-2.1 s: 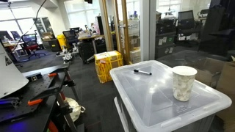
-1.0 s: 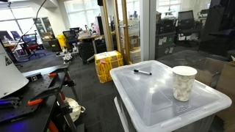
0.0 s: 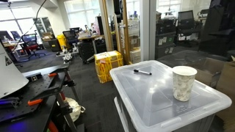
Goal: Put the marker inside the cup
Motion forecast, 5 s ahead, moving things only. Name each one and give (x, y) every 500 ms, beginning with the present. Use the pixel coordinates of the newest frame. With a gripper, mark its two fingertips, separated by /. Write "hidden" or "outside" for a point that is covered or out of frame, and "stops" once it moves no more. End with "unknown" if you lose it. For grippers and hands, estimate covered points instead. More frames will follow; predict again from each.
gripper: (120, 23)/(122, 20) (124, 22)/(125, 19) (125, 29)/(128, 24) (126, 38)/(130, 33) (132, 45)/(135, 40) (137, 53)/(140, 48) (137, 59)/(139, 54) (139, 63)/(142, 58) (142, 65)/(144, 60) (143, 66)/(145, 60) (142, 67)/(144, 62)

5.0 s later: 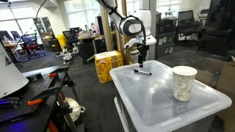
black and white marker: (142, 72) (142, 72) (142, 72) (142, 72) (143, 72) (143, 71) (144, 69) (146, 66) (148, 64) (150, 61) (154, 56)
gripper: (142, 67)/(144, 62) (140, 71)/(143, 65) (140, 74)/(144, 68) (142, 75)/(145, 70) (143, 74)/(145, 71) (144, 73)/(145, 72) (145, 71)/(146, 70) (147, 67)/(148, 66) (150, 65)/(151, 64) (152, 61)/(154, 60) (155, 57)/(157, 55)

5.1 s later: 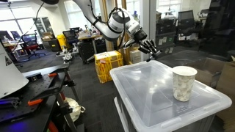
black and white marker: (154, 56) (157, 52) (160, 48) (160, 47) (161, 44) (163, 41) (173, 37) (184, 39) (187, 45) (191, 51) (194, 55)
gripper: (156, 56)/(157, 55) (160, 52)/(162, 51) (161, 48)/(164, 47) (161, 47)/(164, 46) (160, 45)/(164, 44) (163, 41)/(167, 39) (175, 37)/(179, 36) (186, 38)/(189, 37) (190, 42)/(192, 41) (194, 51)/(196, 50) (196, 56)/(198, 55)

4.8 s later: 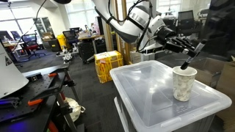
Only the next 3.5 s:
black and white marker: (193, 55) (194, 56) (195, 57) (185, 81) (183, 86) stops
gripper: (195, 55)/(198, 54) (196, 56)/(198, 55) (196, 58)/(198, 57) (193, 57)/(199, 55) (187, 49)/(198, 46) (180, 46)/(191, 43) (171, 47)/(181, 43) (168, 48)/(176, 42)

